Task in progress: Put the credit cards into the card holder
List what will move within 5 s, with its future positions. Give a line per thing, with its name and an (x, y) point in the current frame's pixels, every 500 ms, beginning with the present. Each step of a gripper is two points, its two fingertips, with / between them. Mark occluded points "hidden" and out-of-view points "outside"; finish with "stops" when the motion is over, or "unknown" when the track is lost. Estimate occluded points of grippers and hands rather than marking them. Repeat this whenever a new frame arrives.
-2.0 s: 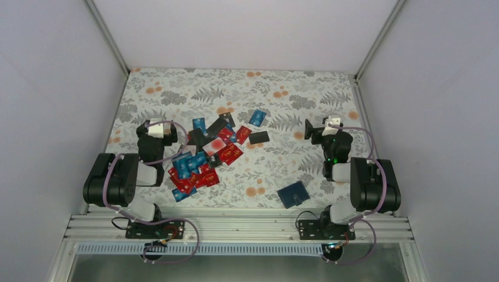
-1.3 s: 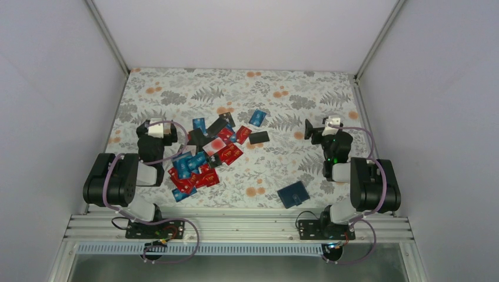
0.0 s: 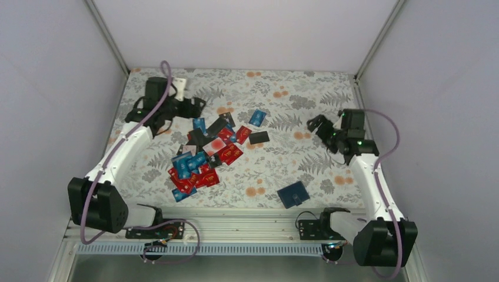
navy blue card holder: (293, 195) (293, 195) (293, 195) (284, 189) (278, 180) (276, 178) (276, 178) (276, 178) (275, 177) (272, 172) (267, 161)
robot's left gripper: (185, 99)/(205, 103) (242, 135)/(254, 146) (252, 140)/(263, 152) (252, 141)/(263, 152) (253, 142)/(264, 153) (253, 147)/(264, 156) (262, 170)/(272, 177) (266, 175)/(274, 180) (268, 173)/(275, 176) (261, 171)/(268, 174) (258, 165)/(264, 167)
robot's right gripper: (308, 122)/(324, 137) (286, 165)/(304, 180) (288, 184)/(307, 199) (285, 185)/(297, 197) (281, 167)/(288, 172) (281, 163)/(287, 166) (280, 170)/(291, 174) (280, 184)/(287, 187) (279, 186)/(280, 186) (276, 181)/(277, 181) (273, 176)/(274, 177)

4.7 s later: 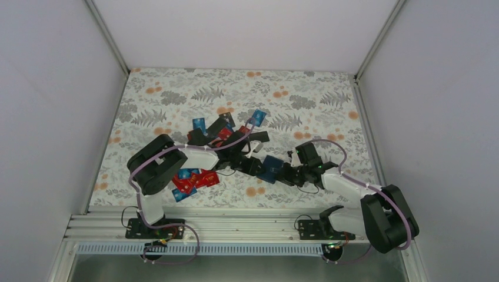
navy blue card holder: (271, 169) (264, 154) (257, 138) (252, 125) (249, 124) (244, 126) (240, 133) (238, 152) (242, 153) (246, 148) (247, 146)
robot's left gripper: (260, 169)/(265, 171) (252, 160)/(260, 163) (241, 133)/(248, 140) (237, 119)/(241, 127) (243, 124)/(244, 130) (246, 127)/(247, 128) (234, 134)/(235, 134) (235, 155)/(236, 155) (239, 155)/(241, 155) (245, 149)/(247, 150) (246, 149)/(248, 149)
robot's right gripper: (275, 177)/(275, 178) (272, 171)/(272, 171) (263, 143)/(264, 143) (260, 136)/(260, 135) (258, 135)/(259, 135) (258, 135)/(264, 127) (258, 133)/(272, 126) (258, 143)/(274, 141) (253, 148)/(271, 148) (248, 151)/(265, 151) (248, 141)/(262, 143)

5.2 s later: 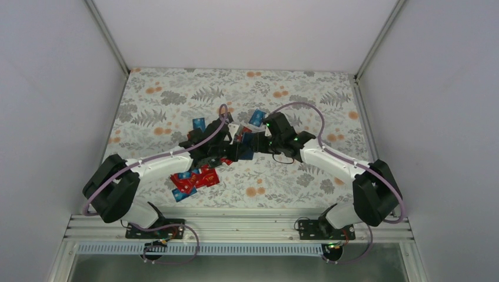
navy blue card holder: (246, 146) (245, 147) (245, 147) (246, 144) (253, 133) (253, 128) (253, 133) (250, 141) (253, 144) (256, 156) (260, 166)
robot's left gripper: (245, 149)/(247, 149) (245, 149)/(246, 149) (243, 149)/(245, 150) (244, 149)/(246, 149) (251, 135)/(253, 135) (250, 129)/(252, 130) (250, 135)/(252, 136) (247, 144)/(249, 145) (250, 145)/(251, 146) (254, 159)/(256, 159) (251, 163)/(263, 166)
robot's right gripper: (249, 143)/(260, 145) (248, 144)/(257, 145) (248, 145)/(254, 146) (249, 146)/(256, 147) (271, 155)/(279, 156) (262, 141)/(273, 141) (257, 137)/(267, 137) (261, 141)/(266, 141) (262, 145)/(263, 145) (269, 162)/(269, 162) (272, 176)/(272, 176)

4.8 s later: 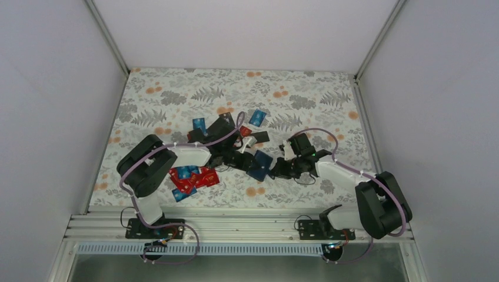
robot's left gripper: (256, 166)/(260, 167) (249, 161)/(267, 171) (245, 162)/(263, 174) (247, 157)/(263, 168) (248, 156)/(258, 162) (248, 151)/(250, 152) (245, 153)/(246, 153) (246, 156)/(247, 156) (244, 161)/(245, 161) (245, 162)/(245, 162) (248, 164)/(248, 164)
robot's right gripper: (271, 173)/(272, 173) (270, 174)/(270, 174) (269, 171)/(269, 172) (269, 171)/(269, 171) (269, 173)/(270, 173) (271, 175)/(272, 176) (274, 173)/(275, 173) (281, 167)/(282, 168) (280, 162)/(287, 164) (270, 157)/(277, 159) (260, 166)/(266, 168)

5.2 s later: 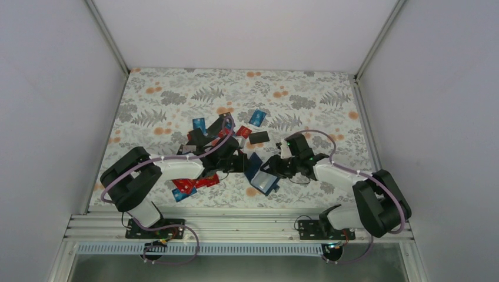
robot's right gripper: (261, 169)/(266, 171) (262, 171)/(267, 173) (261, 169)/(267, 170) (262, 166)/(270, 168) (264, 157)/(271, 159) (267, 174)/(275, 176) (269, 174)/(278, 176) (270, 174)/(279, 177) (266, 174)/(275, 177) (262, 172)/(270, 175) (259, 168)/(266, 170)

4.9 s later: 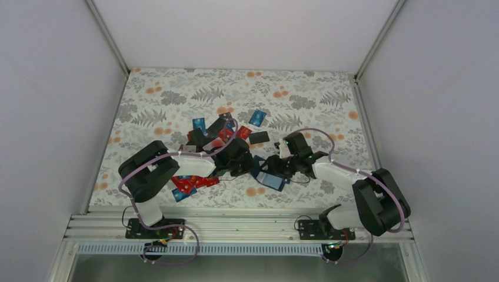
robot's left gripper: (255, 166)/(255, 166) (254, 168)/(254, 168) (250, 171)/(254, 169) (244, 169)/(253, 166) (238, 166)/(249, 166) (243, 167)/(252, 168) (248, 170)/(253, 171) (255, 170)/(258, 171) (258, 171)/(259, 171) (253, 167)/(253, 167) (242, 161)/(250, 160)
robot's right gripper: (259, 169)/(267, 172) (257, 166)/(264, 168) (255, 166)/(262, 168) (254, 165)/(261, 167) (252, 161)/(260, 163) (255, 165)/(263, 166) (253, 163)/(261, 165) (252, 160)/(259, 161) (252, 158)/(260, 159) (256, 150)/(263, 151) (261, 153)/(268, 154)

